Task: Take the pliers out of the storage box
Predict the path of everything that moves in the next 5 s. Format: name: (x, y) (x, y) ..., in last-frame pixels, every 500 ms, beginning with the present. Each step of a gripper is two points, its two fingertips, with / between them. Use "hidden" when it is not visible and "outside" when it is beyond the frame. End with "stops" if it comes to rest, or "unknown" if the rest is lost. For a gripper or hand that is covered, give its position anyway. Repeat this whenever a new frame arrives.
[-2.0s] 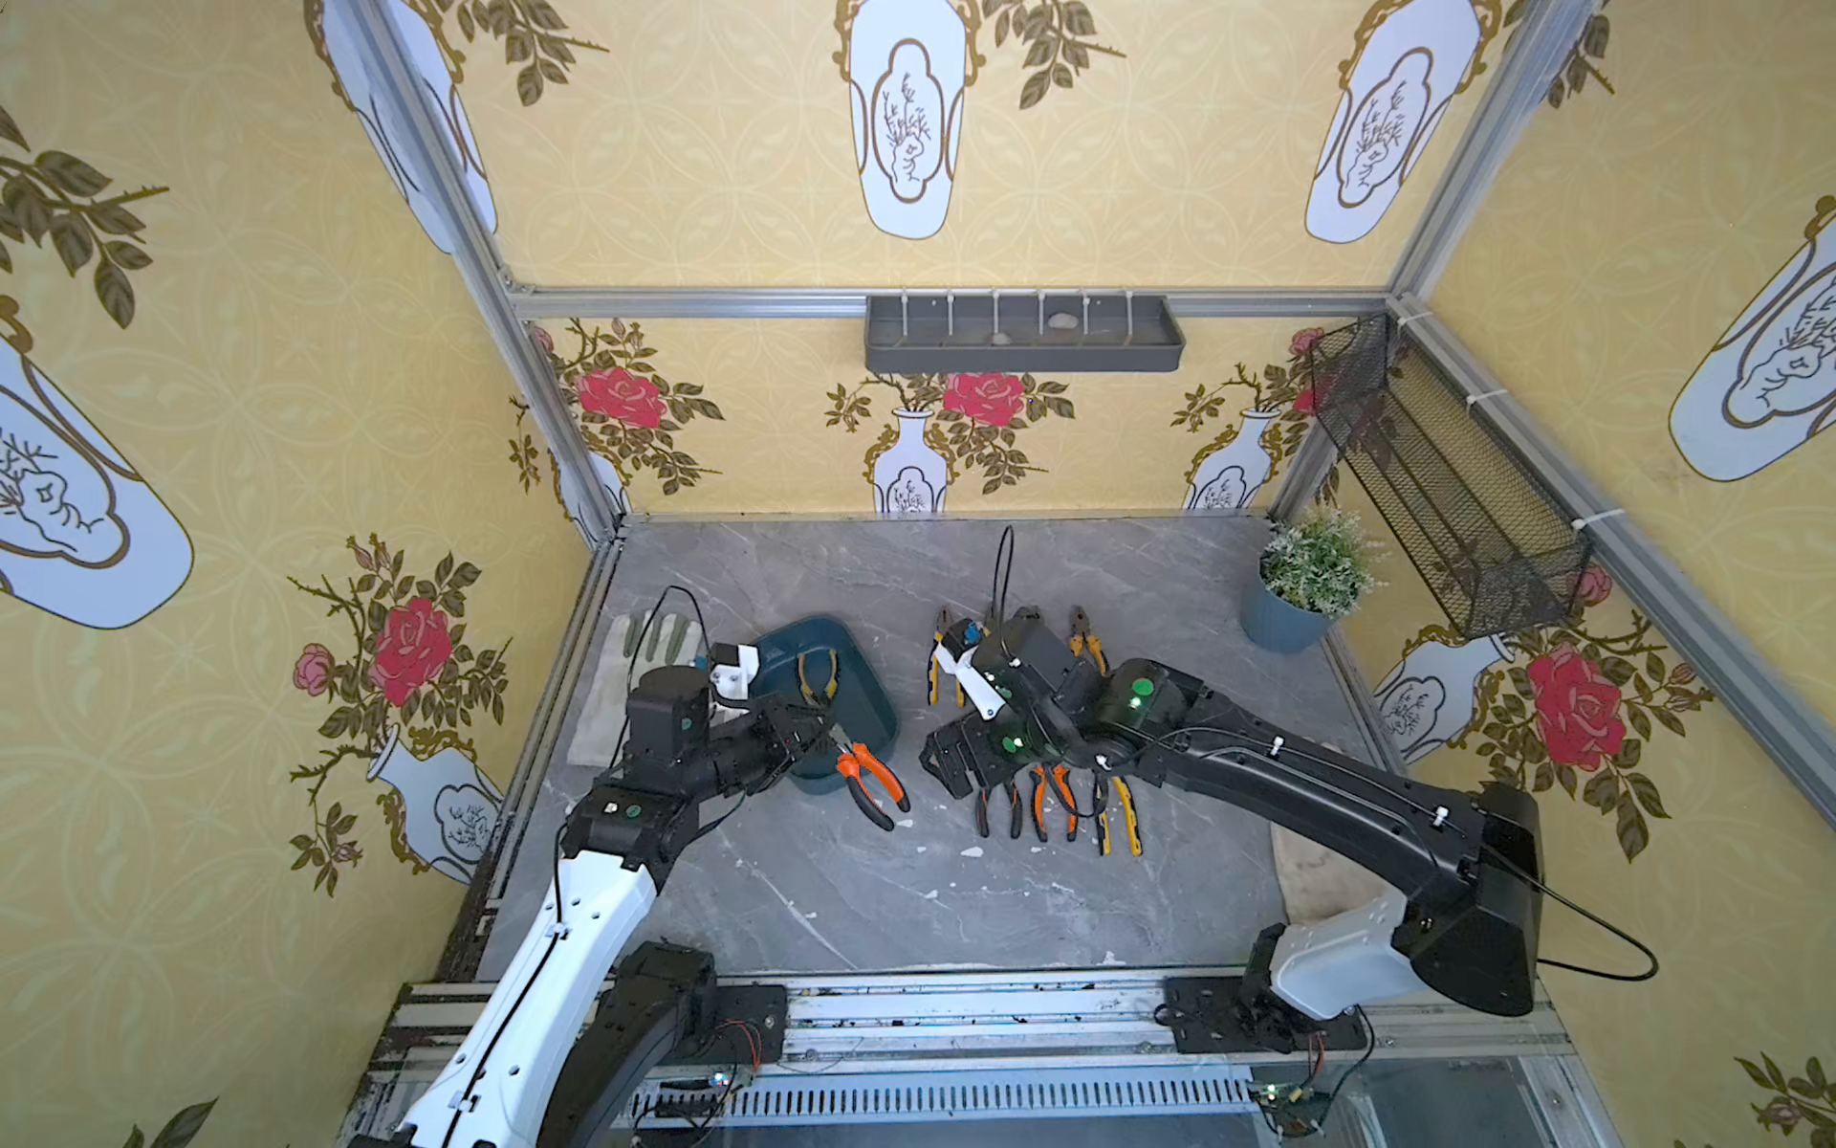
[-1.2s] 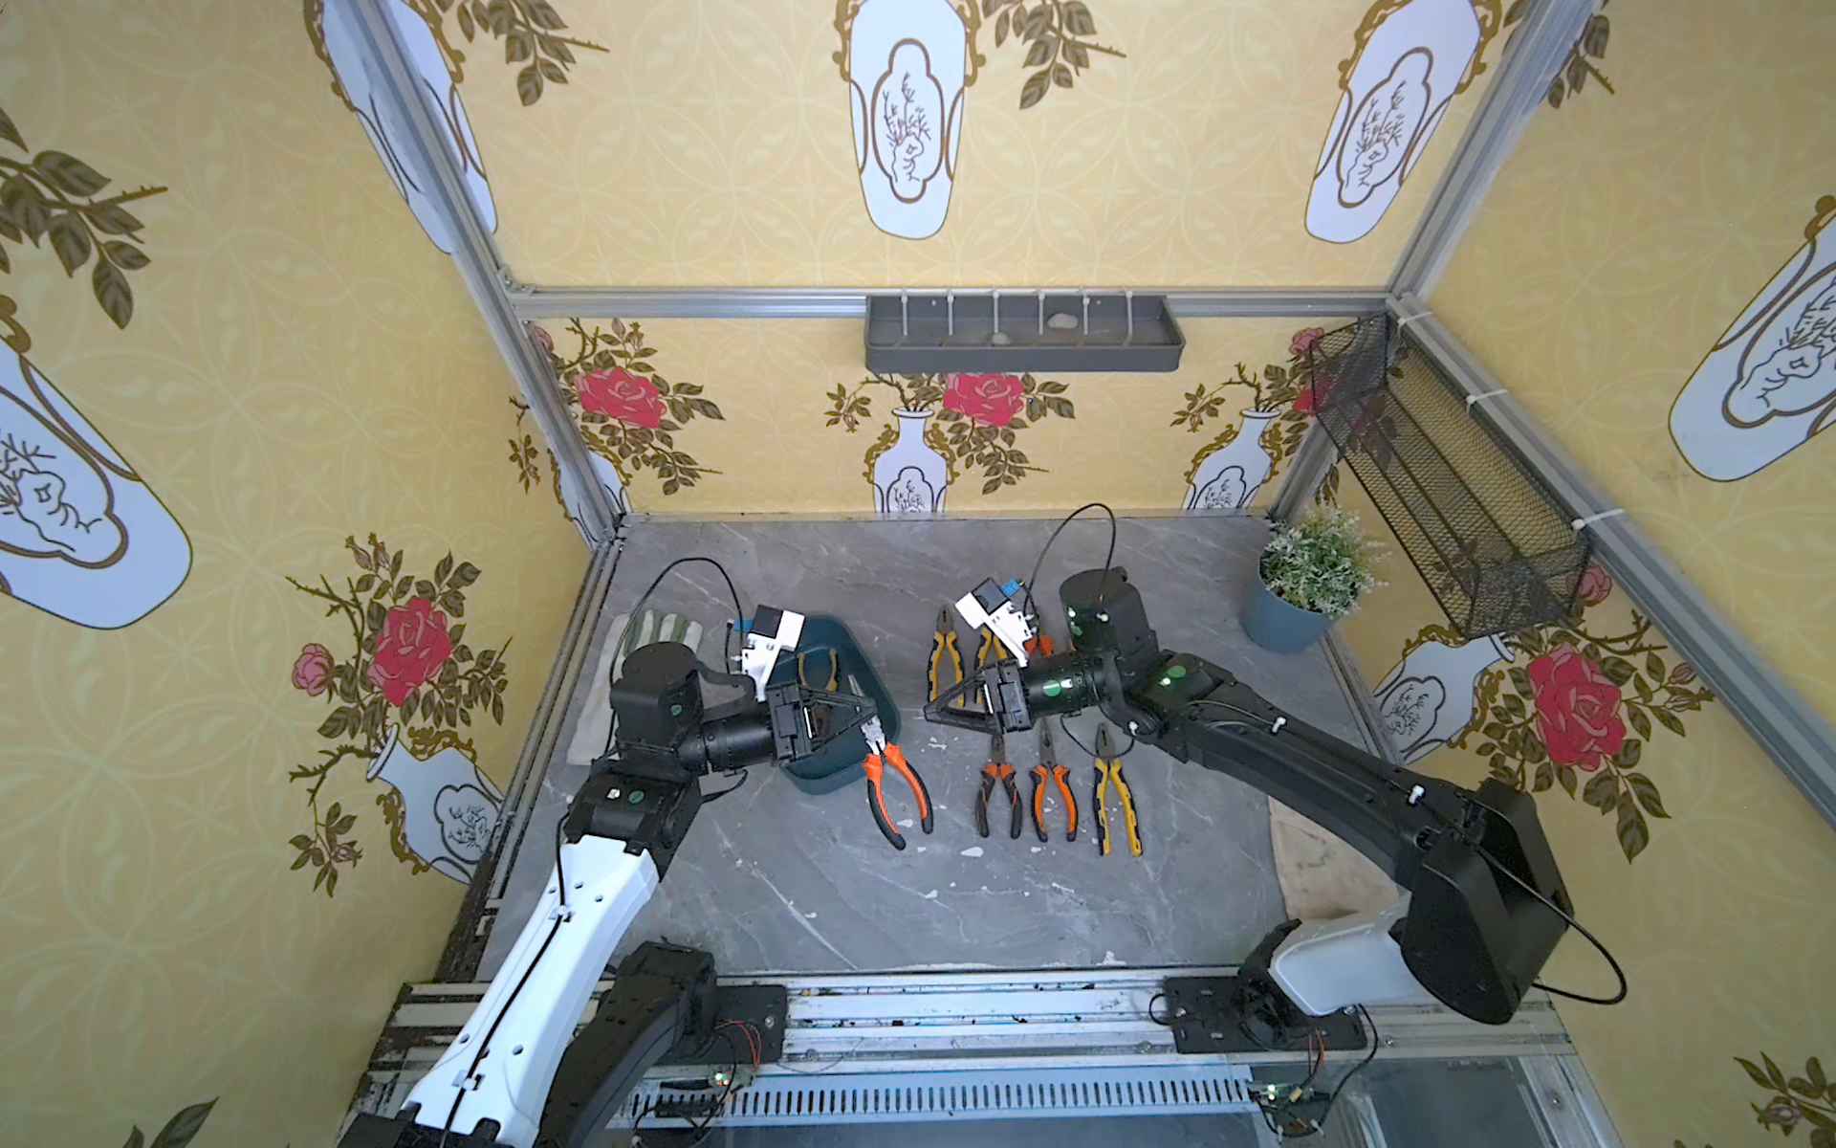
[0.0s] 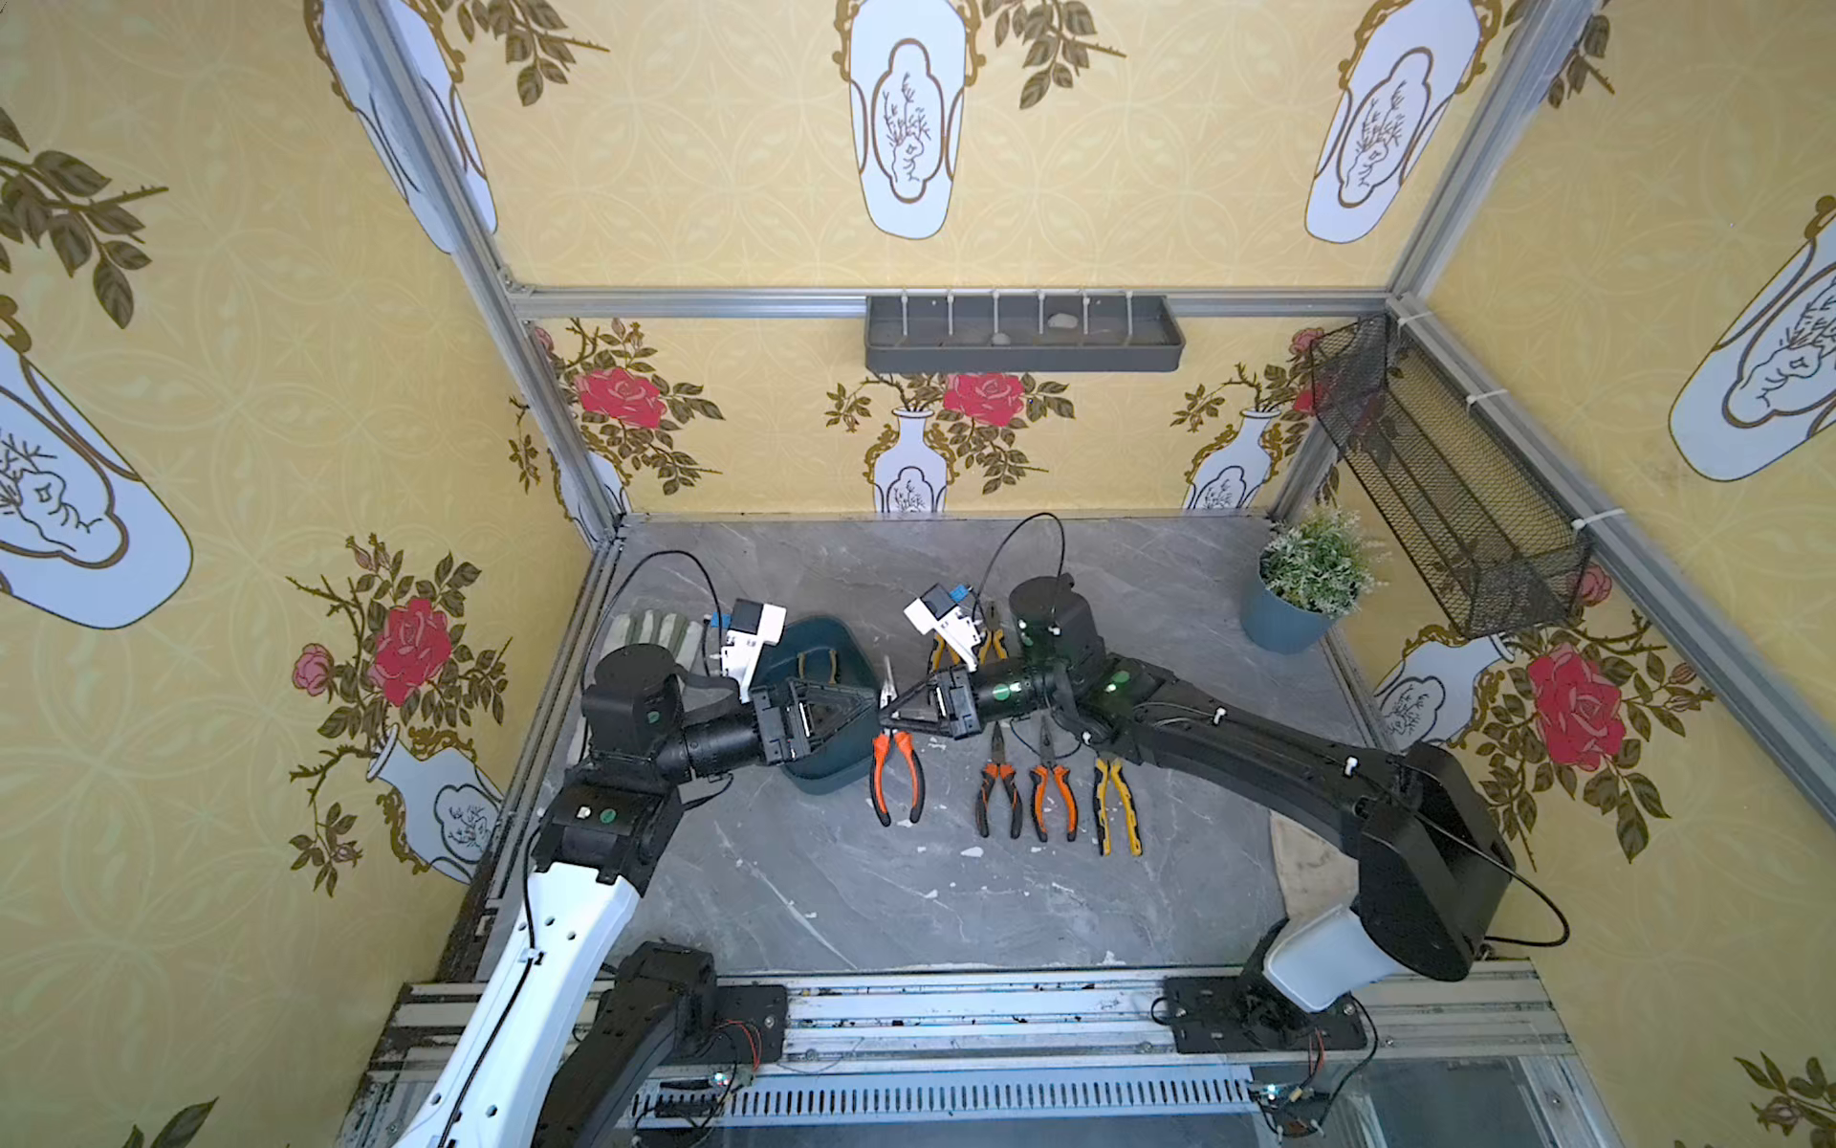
orange-handled long-nose pliers: (895, 752) (932, 700) (923, 707) (912, 701) (909, 705) (902, 720) (896, 720) (893, 723) (872, 724) (850, 716) (845, 721)
robot's left gripper: (852, 705)/(875, 698) (866, 744)/(877, 737) (879, 757)/(888, 754) (887, 763)/(895, 759) (885, 765)/(895, 765) (884, 773)/(896, 771) (891, 777)/(895, 776) (882, 771)/(886, 770) (845, 770)/(852, 769) (829, 771)/(837, 769) (829, 772)/(838, 770)
robot's right gripper: (879, 718)/(881, 717) (920, 664)/(922, 664) (907, 671)/(908, 671) (894, 667)/(895, 668) (896, 672)/(896, 673) (883, 688)/(884, 688) (875, 689)/(875, 689) (861, 659)/(868, 658) (879, 675)/(909, 666) (858, 685)/(897, 676) (823, 689)/(860, 676)

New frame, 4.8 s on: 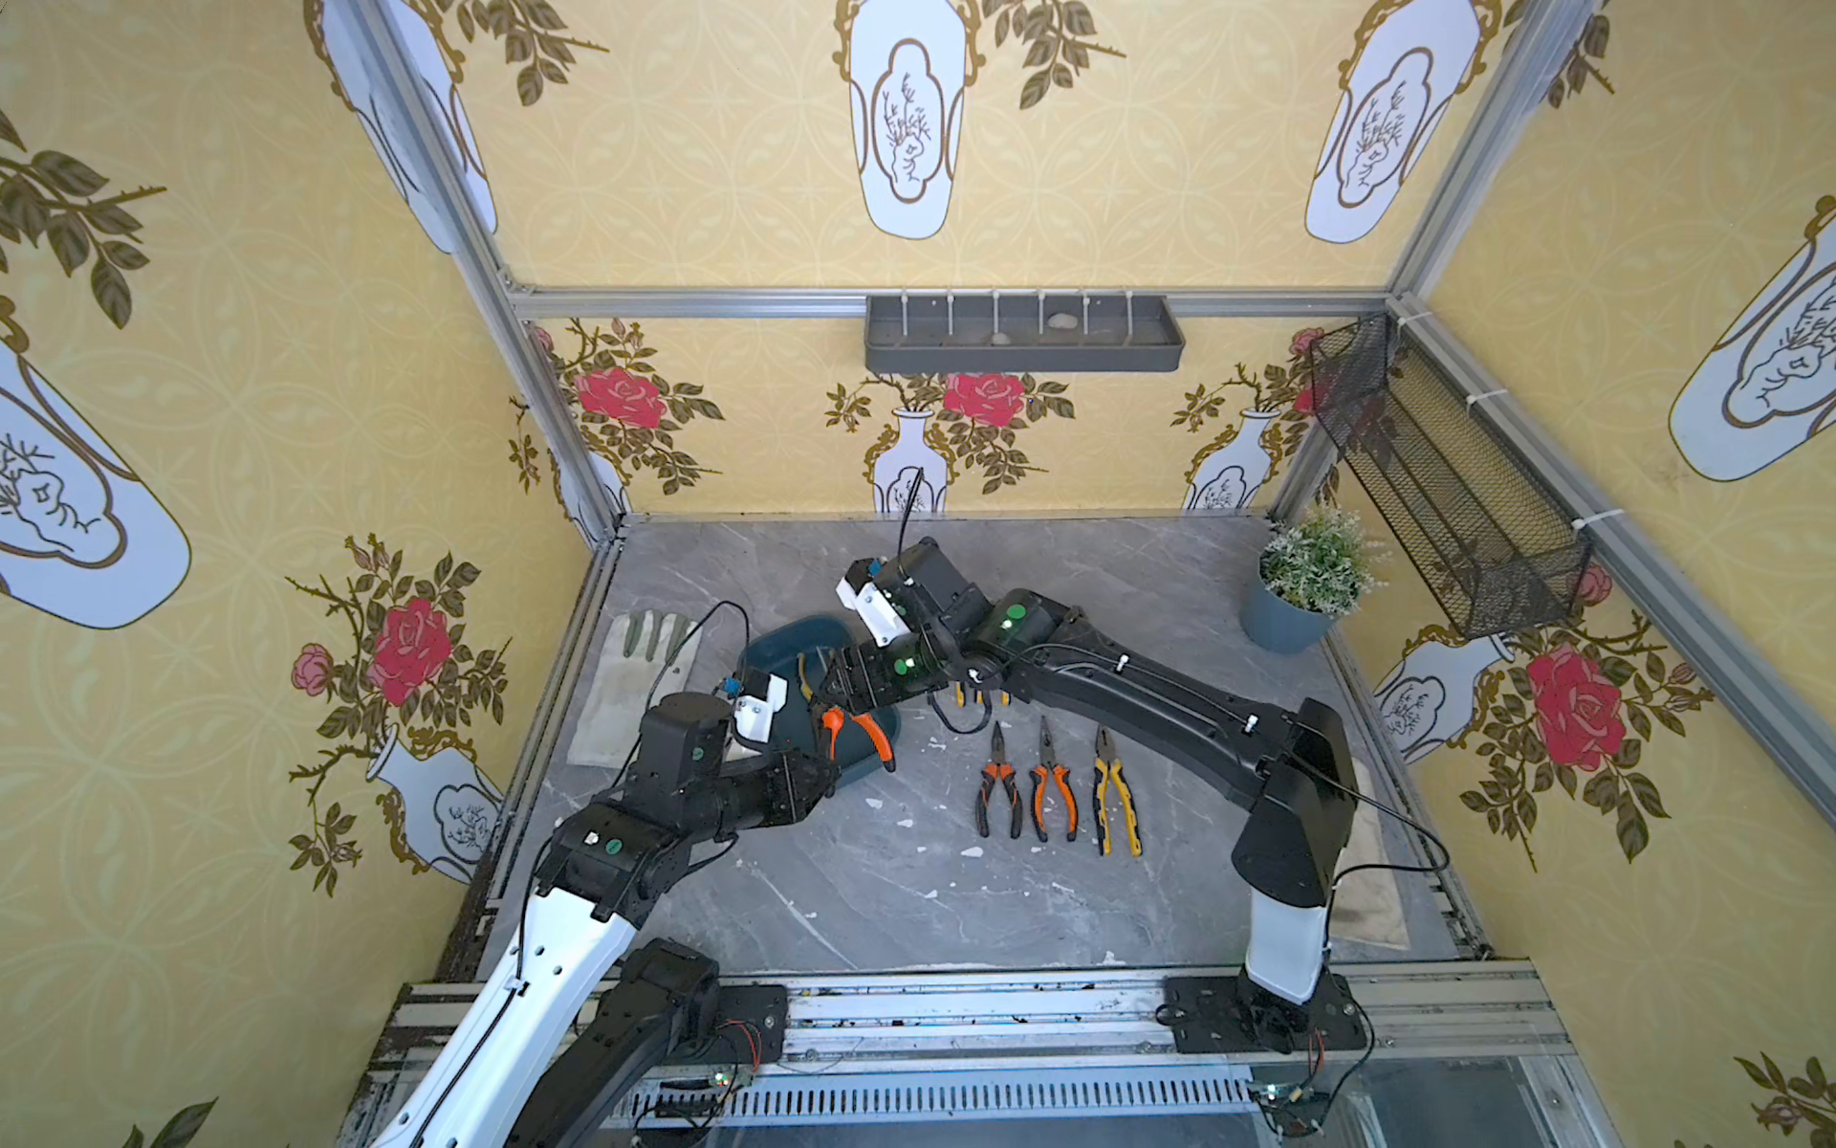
orange-handled long-nose pliers: (852, 717) (835, 726) (898, 703) (1116, 666) (1168, 666) (1150, 651) (1145, 655) stops
robot's left gripper: (829, 771)/(838, 770) (831, 774)/(839, 773) (811, 767)/(867, 764) (825, 762)/(878, 756) (850, 739)/(901, 731) stops
robot's right gripper: (823, 690)/(866, 677) (818, 671)/(822, 670) (859, 663)/(868, 661) (1124, 585)/(1134, 585) (1153, 628)/(1163, 627) (1135, 608)/(1143, 608) (1121, 618)/(1130, 618) (1119, 622)/(1128, 622) (1111, 620)/(1130, 621) (1108, 619)/(1128, 620) (1118, 566)/(1159, 566)

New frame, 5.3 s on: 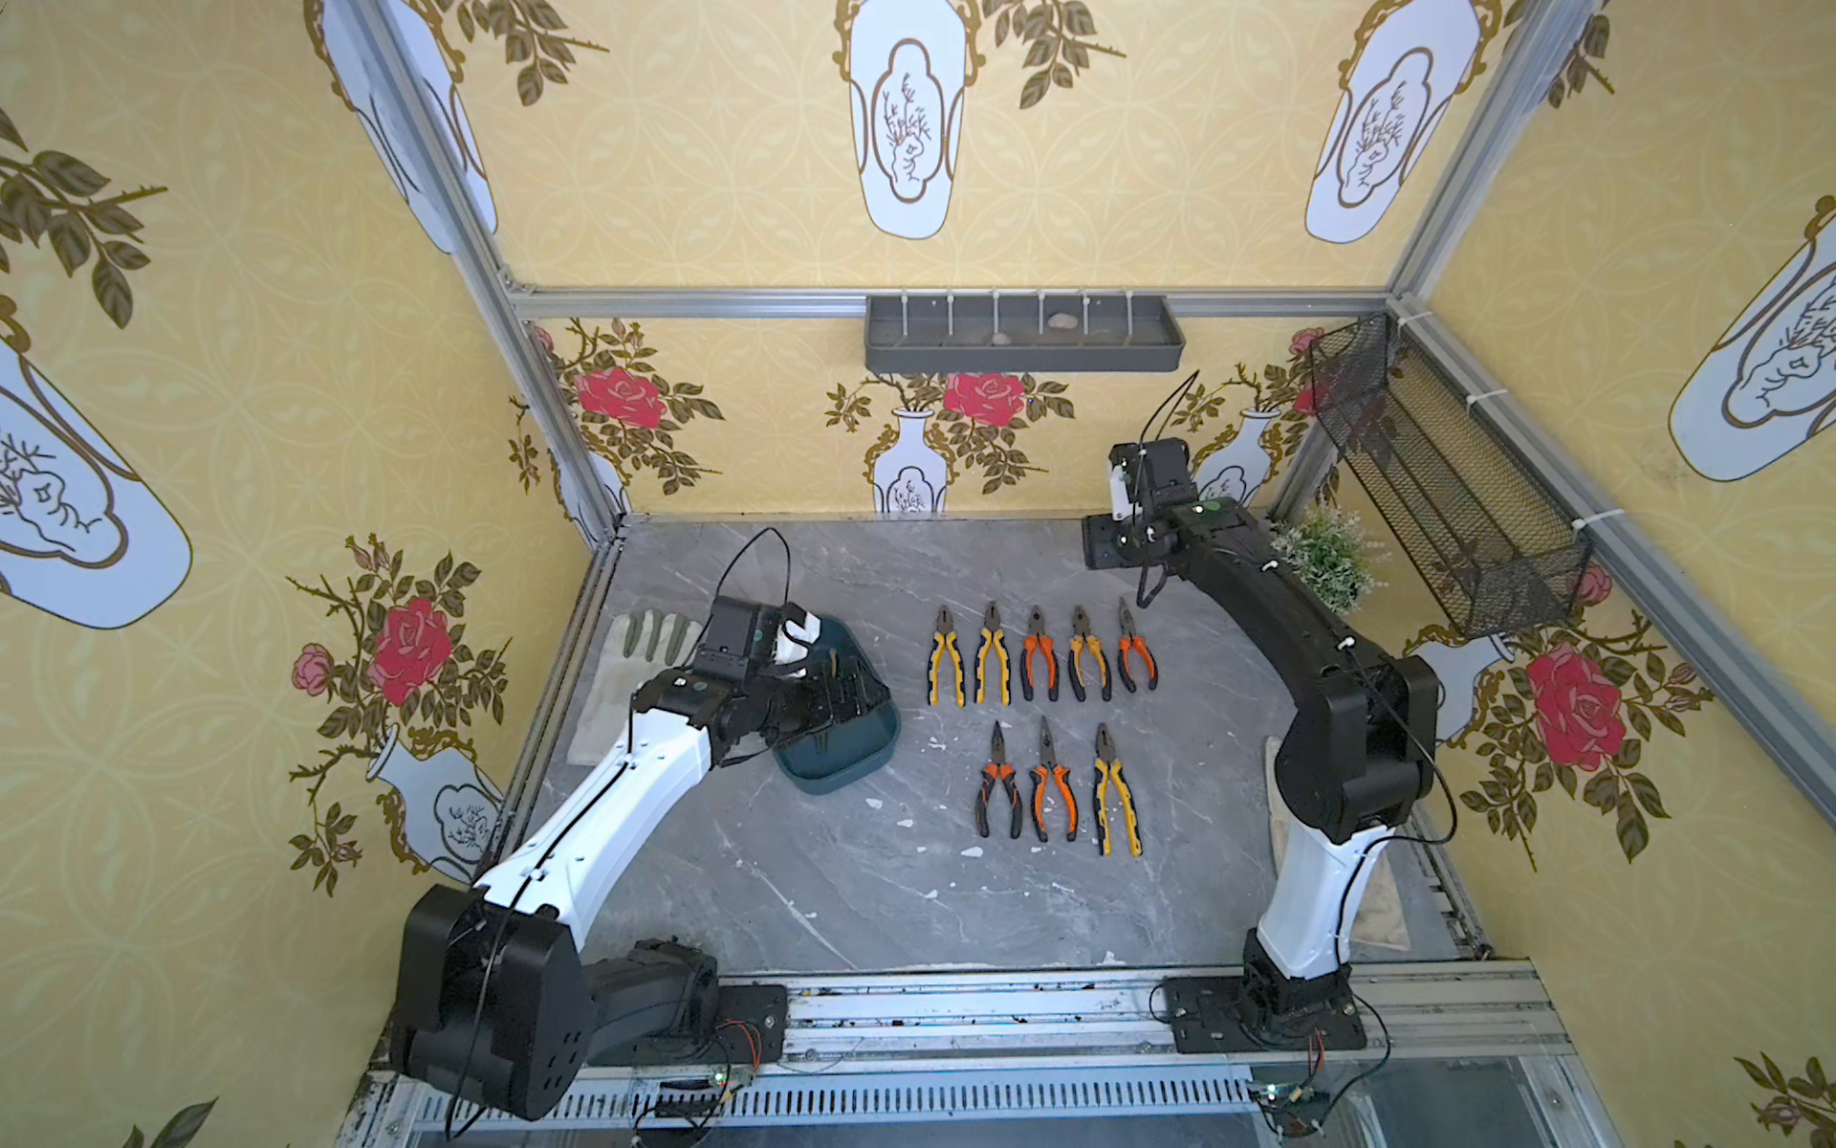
robot's left gripper: (833, 719)/(889, 695) (835, 712)/(889, 687) (836, 721)/(889, 697) (834, 726)/(886, 703) (834, 728)/(885, 705) (834, 728)/(885, 705) (834, 728)/(885, 705) (820, 711)/(865, 693) (793, 705)/(846, 695) (794, 708)/(845, 697) (779, 689)/(840, 680)
robot's right gripper: (1089, 544)/(1134, 540) (1115, 593)/(1153, 596) (1114, 620)/(1144, 621) (1114, 631)/(1137, 631) (1117, 635)/(1138, 635) (1115, 634)/(1134, 632) (1110, 630)/(1149, 625) (1083, 542)/(1129, 536) (1062, 626)/(1108, 619) (1072, 648)/(1116, 642) (1069, 651)/(1111, 645)

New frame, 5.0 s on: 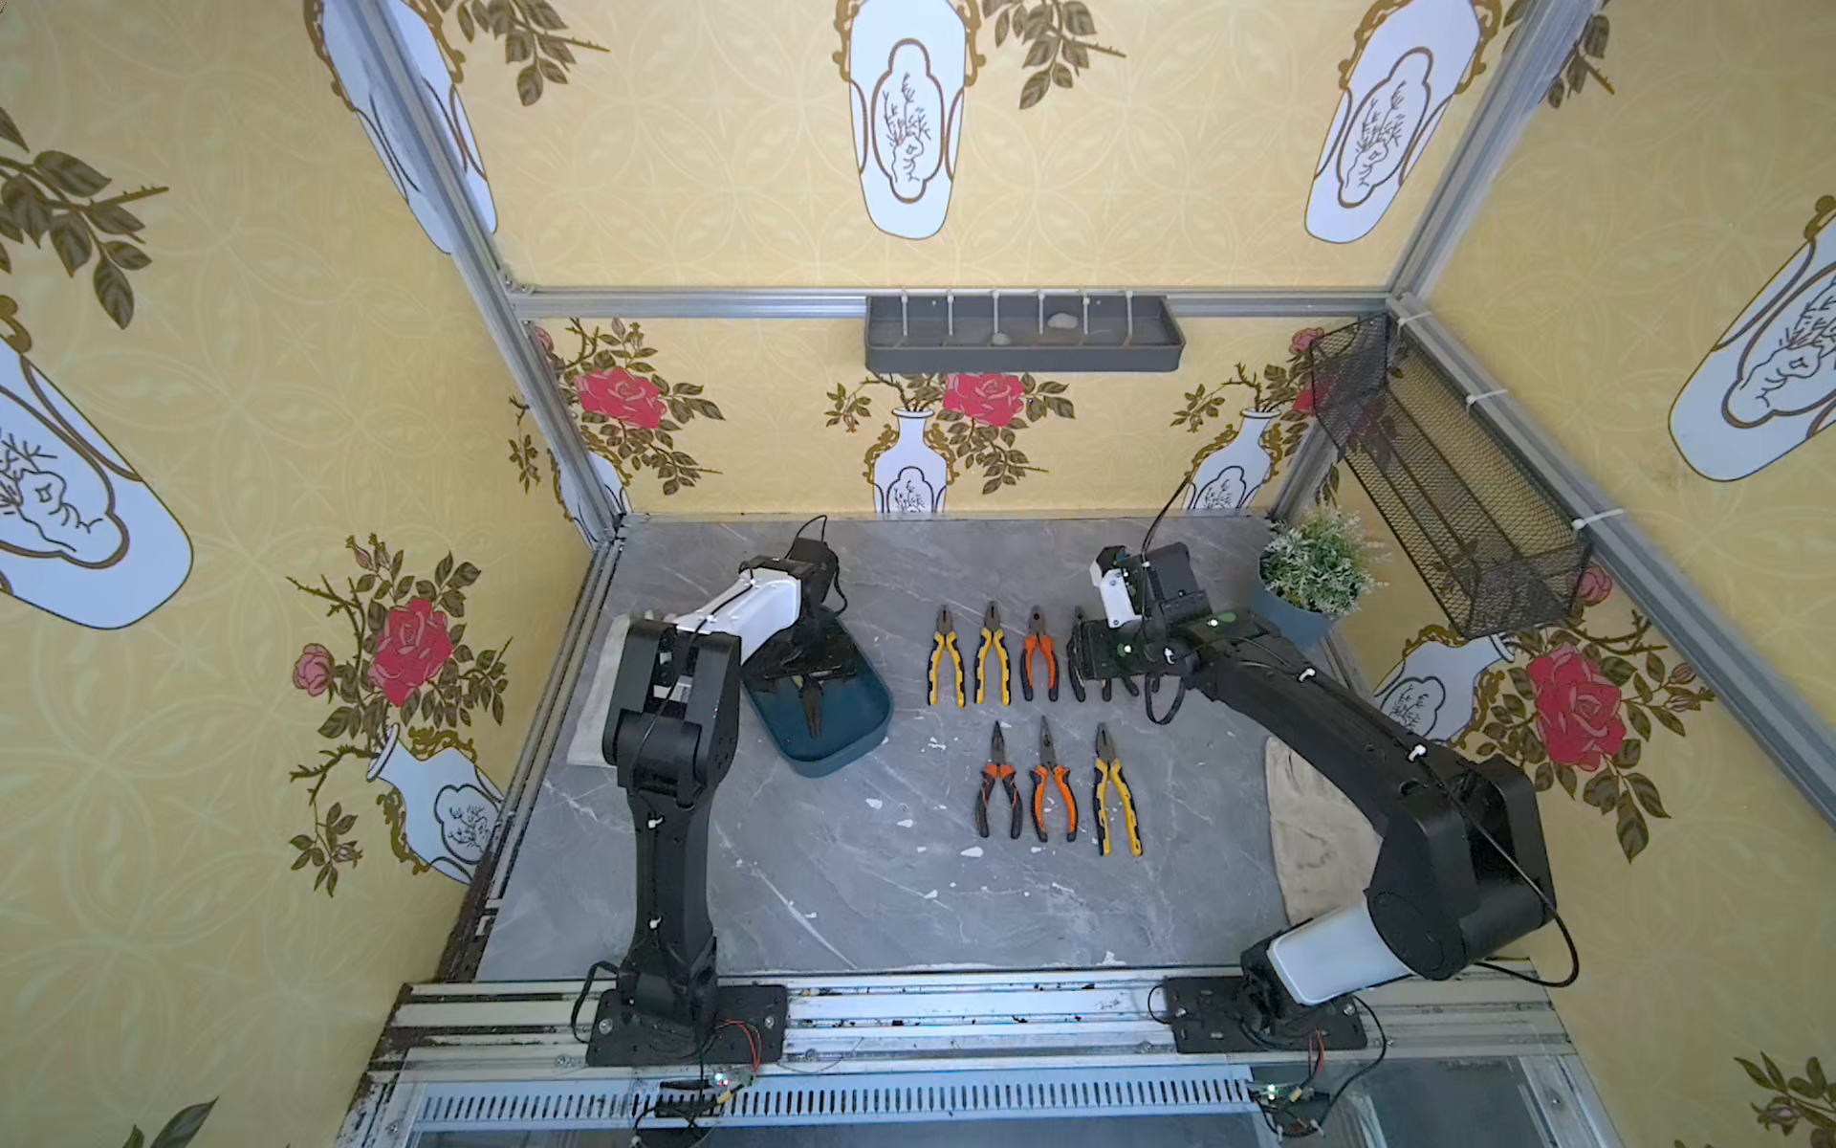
robot's left gripper: (779, 689)/(840, 680) (778, 668)/(833, 658) (790, 671)/(822, 664) (775, 649)/(811, 641) (800, 625)/(801, 625) (796, 637)/(837, 619) (777, 643)/(823, 633) (797, 639)/(840, 626) (800, 644)/(823, 639) (802, 652)/(806, 651) (808, 606)/(812, 606)
robot's right gripper: (1069, 651)/(1111, 645) (1068, 657)/(1109, 651) (1069, 658)/(1110, 653) (1059, 655)/(1099, 648) (1024, 667)/(1065, 657) (1017, 674)/(1057, 664) (1036, 687)/(1075, 680) (1041, 697)/(1078, 691) (1057, 698)/(1093, 693) (1054, 696)/(1089, 691) (1039, 697)/(1072, 690)

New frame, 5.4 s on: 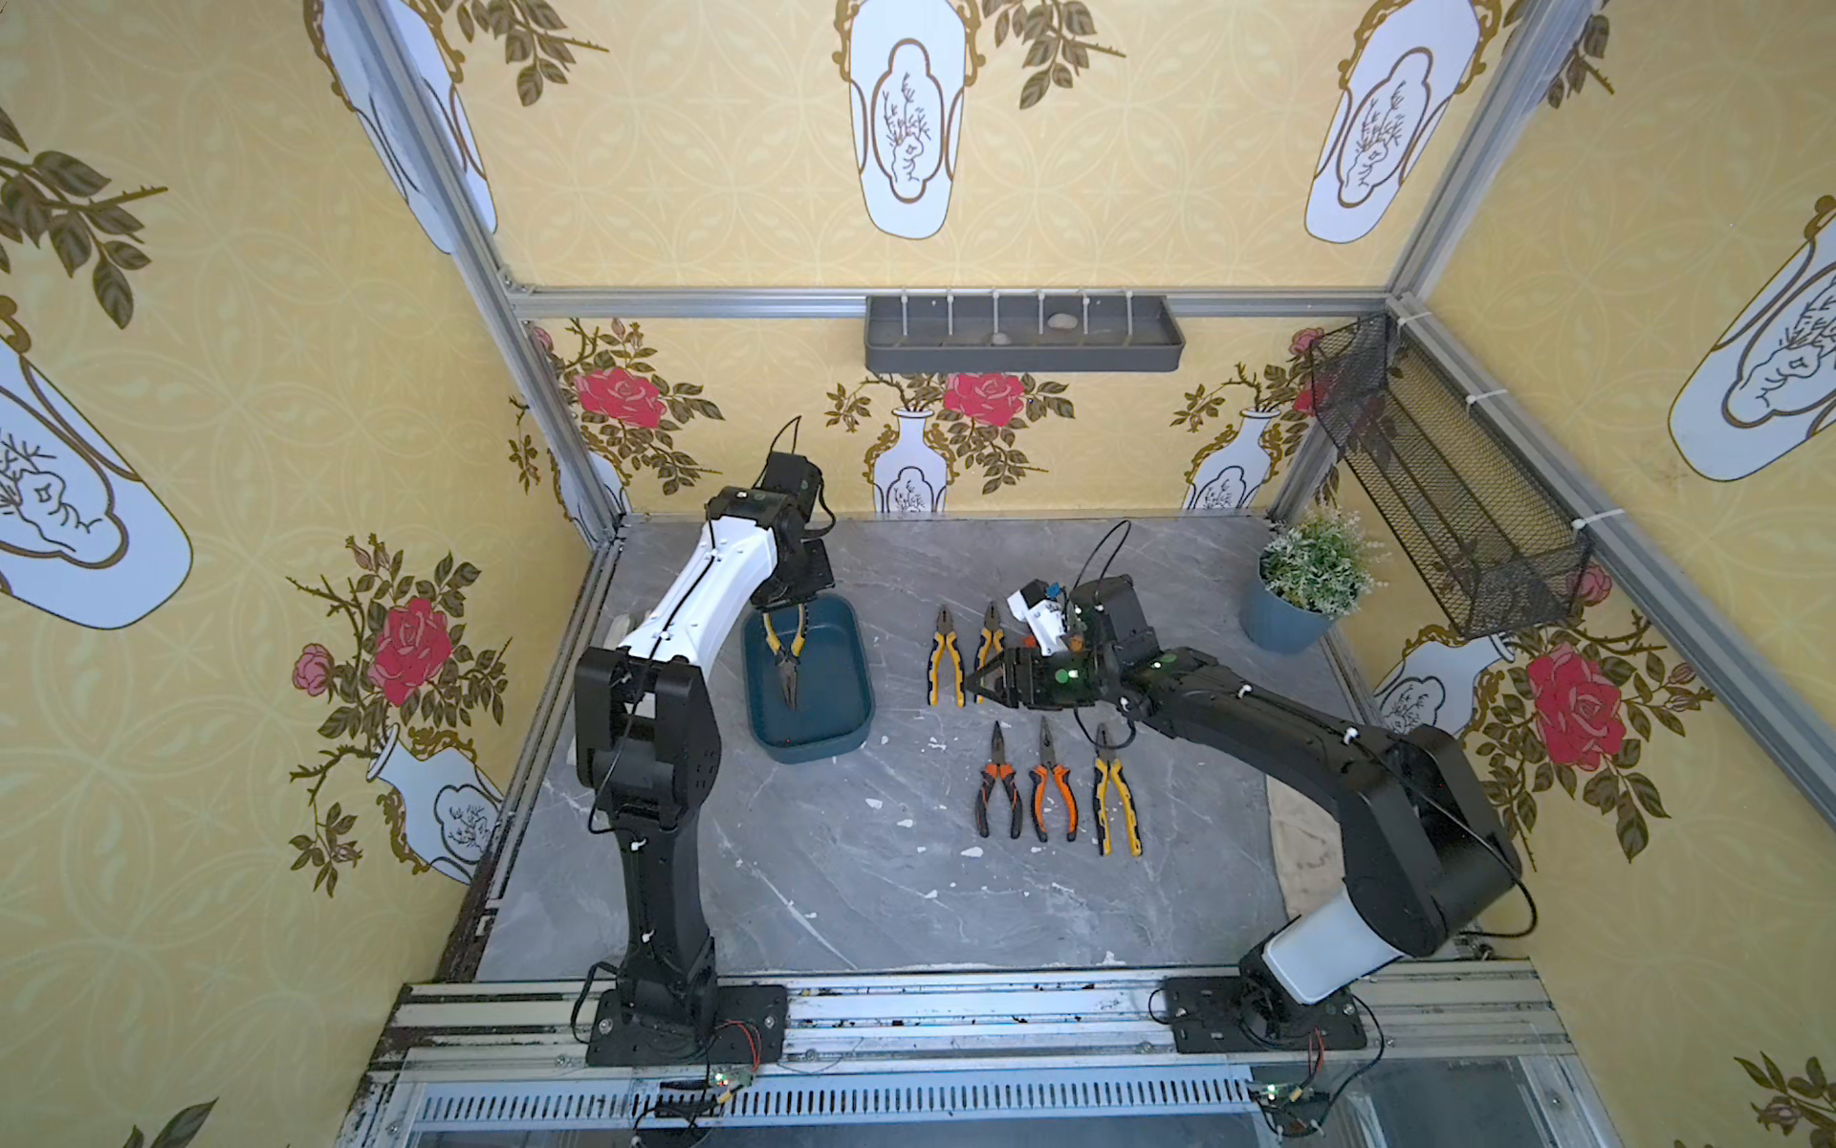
yellow-handled long-nose pliers: (783, 649) (774, 632) (779, 626) (799, 621) (807, 610) (811, 597) (808, 604) (816, 619) (823, 634) (881, 620) (905, 645)
robot's left gripper: (798, 596)/(802, 595) (790, 572)/(795, 570) (764, 567)/(769, 564) (790, 556)/(795, 555) (819, 552)/(824, 552) (841, 567)/(847, 568) (839, 609)/(845, 610) (838, 678)/(843, 679) (827, 681)/(851, 685) (808, 689)/(888, 702) (861, 714)/(919, 710)
robot's right gripper: (967, 684)/(993, 687) (893, 598)/(900, 619) (845, 625)/(848, 655) (828, 606)/(823, 644) (807, 599)/(798, 635) (808, 592)/(799, 623) (812, 590)/(804, 615) (820, 587)/(812, 608) (828, 594)/(827, 598) (865, 584)/(864, 589) (898, 603)/(899, 607)

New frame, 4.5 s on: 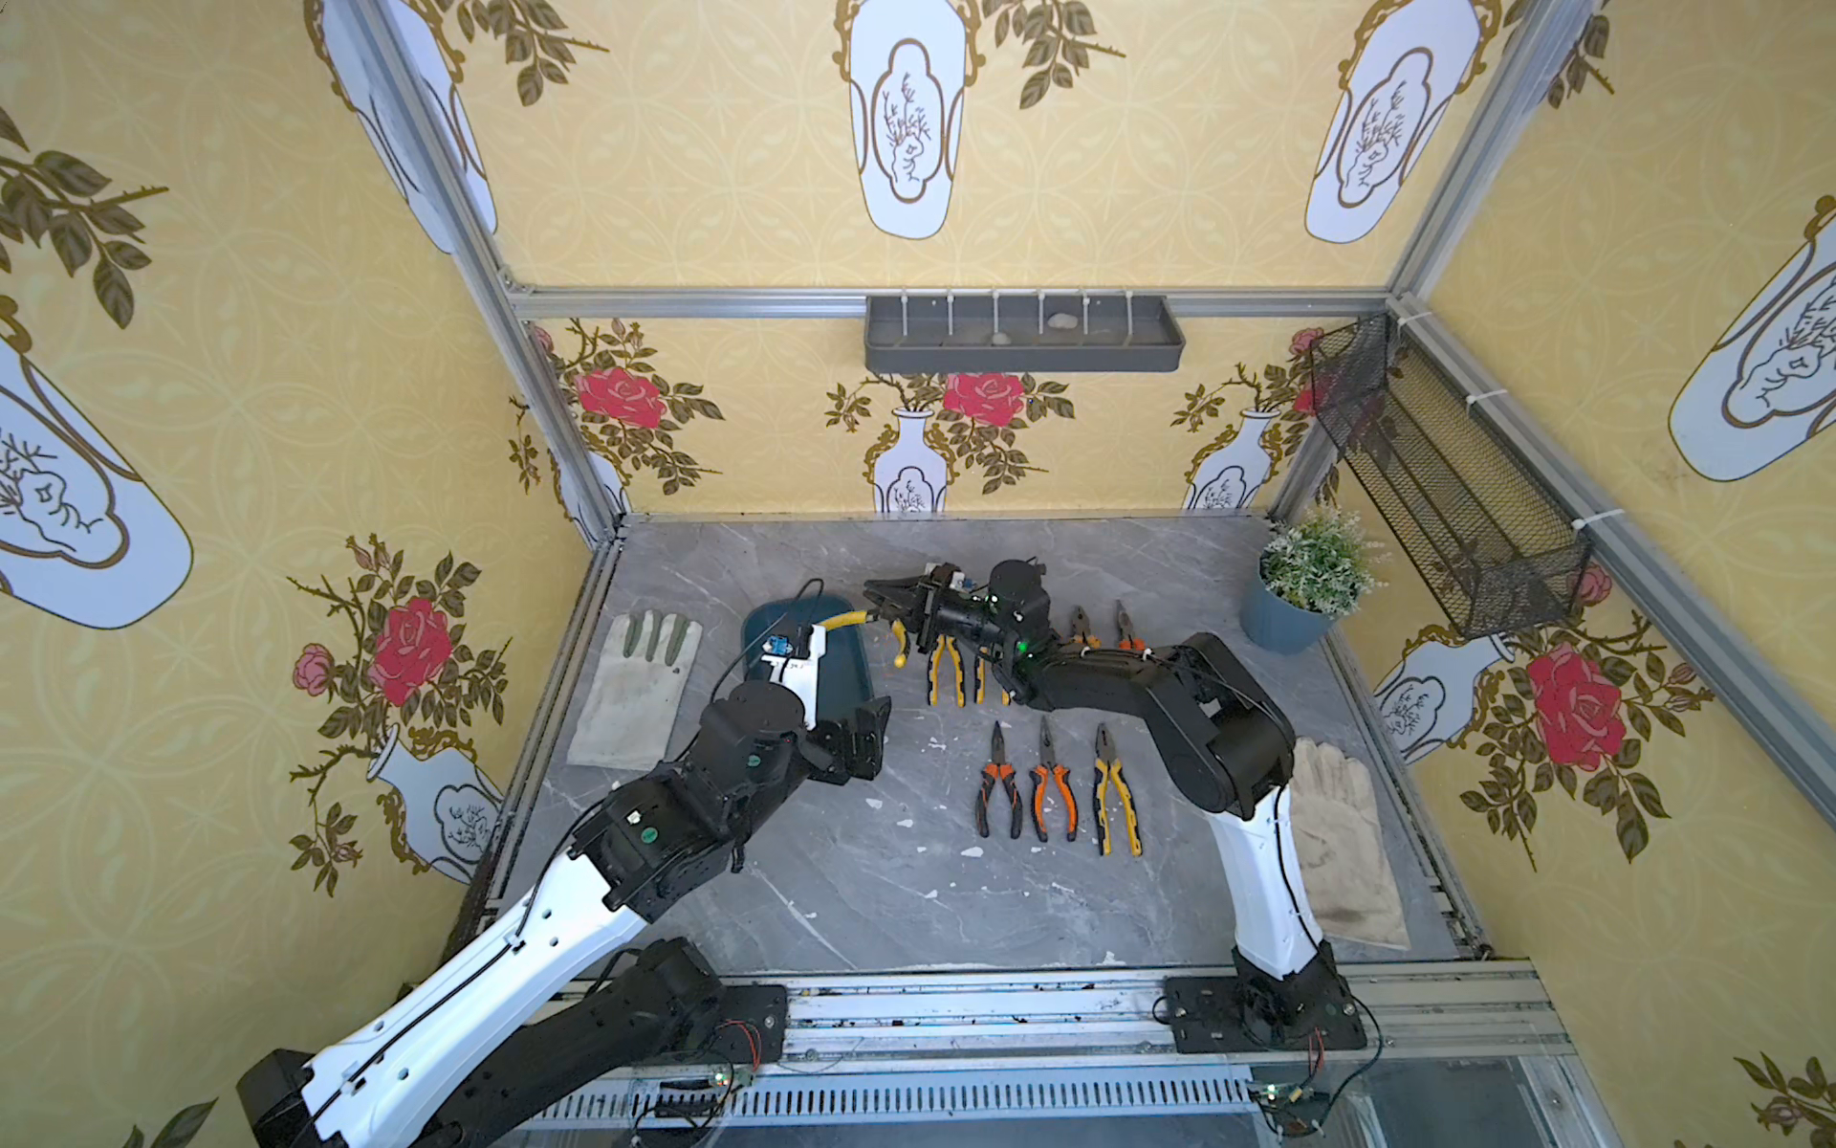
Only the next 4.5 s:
yellow-handled long-nose pliers: (881, 620) (905, 645) (929, 670) (953, 695) (935, 705) (920, 701) (888, 715) (864, 720) (859, 719) (846, 728)
robot's left gripper: (808, 689)/(888, 702) (861, 714)/(919, 710) (905, 732)/(934, 715) (870, 739)/(910, 726) (890, 730)/(915, 715) (901, 738)/(905, 735) (870, 757)/(876, 756) (841, 759)/(850, 760) stops
robot's right gripper: (865, 584)/(864, 589) (898, 603)/(899, 607) (907, 651)/(908, 654) (898, 625)/(896, 628) (868, 635)/(866, 638) (850, 636)/(849, 639) (848, 522)/(873, 538) (914, 625)/(961, 624) (850, 673)/(899, 668) (837, 671)/(851, 670)

